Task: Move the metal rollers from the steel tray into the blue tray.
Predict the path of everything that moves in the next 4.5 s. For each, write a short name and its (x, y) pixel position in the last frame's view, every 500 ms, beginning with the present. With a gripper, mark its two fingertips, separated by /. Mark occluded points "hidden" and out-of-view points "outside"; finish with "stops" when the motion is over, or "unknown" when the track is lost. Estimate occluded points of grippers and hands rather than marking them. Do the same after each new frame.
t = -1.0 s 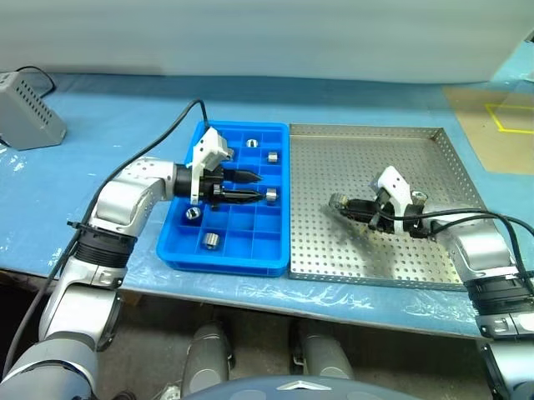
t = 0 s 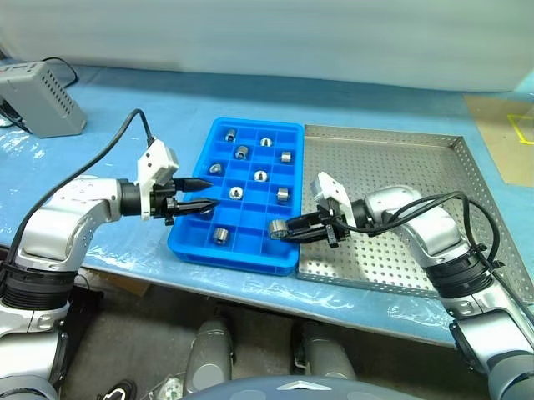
metal roller: (278, 228) (278, 246) (278, 244) (274, 242) (273, 242) (271, 242) (271, 242) (277, 243) stops
metal roller: hidden (431, 208) (431, 208) (423, 203) (420, 202) (417, 200) (360, 171) (260, 198) (251, 211) (250, 217)
left gripper: (214, 184)/(219, 202) (222, 185)/(227, 203) (230, 177)/(239, 195) (242, 179)/(248, 196) (242, 179)/(247, 196) (241, 180)/(247, 197) (238, 179)/(244, 196) (214, 175)/(220, 194) (213, 179)/(220, 197) (228, 173)/(235, 190)
right gripper: (275, 225)/(274, 237) (274, 225)/(274, 247) (363, 168)/(351, 182) (412, 173)/(396, 184) (415, 185)/(401, 195) (413, 193)/(403, 201) (355, 166)/(345, 177) (254, 191)/(250, 209) (244, 197)/(241, 217) (302, 178)/(291, 198)

